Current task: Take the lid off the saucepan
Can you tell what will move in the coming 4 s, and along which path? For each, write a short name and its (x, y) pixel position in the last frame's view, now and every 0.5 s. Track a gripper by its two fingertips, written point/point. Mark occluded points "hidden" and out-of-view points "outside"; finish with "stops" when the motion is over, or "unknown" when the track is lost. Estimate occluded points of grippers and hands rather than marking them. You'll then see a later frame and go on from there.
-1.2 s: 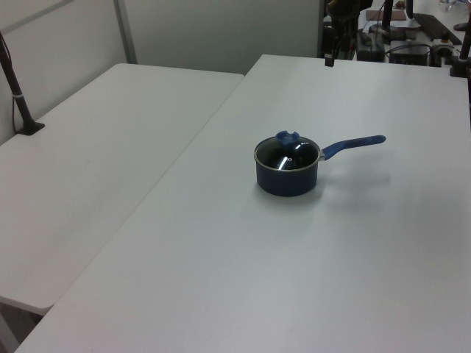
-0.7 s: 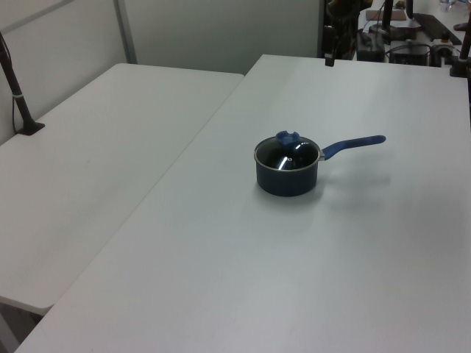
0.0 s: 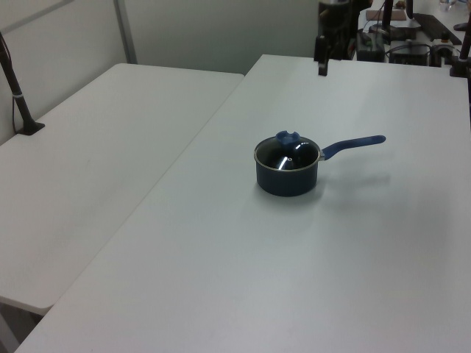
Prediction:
glass lid with blue knob: (287, 152) (287, 152) (287, 152) (287, 153) (291, 145) (311, 121) (330, 110) (341, 120) (341, 121)
gripper: (336, 62)/(323, 76) (296, 107)/(285, 124) (288, 124)/(278, 141) (284, 134)/(277, 149) (286, 134)/(280, 146) (306, 98)/(301, 109) (332, 93)/(327, 103) (340, 105)/(335, 115) (339, 99)/(332, 113)

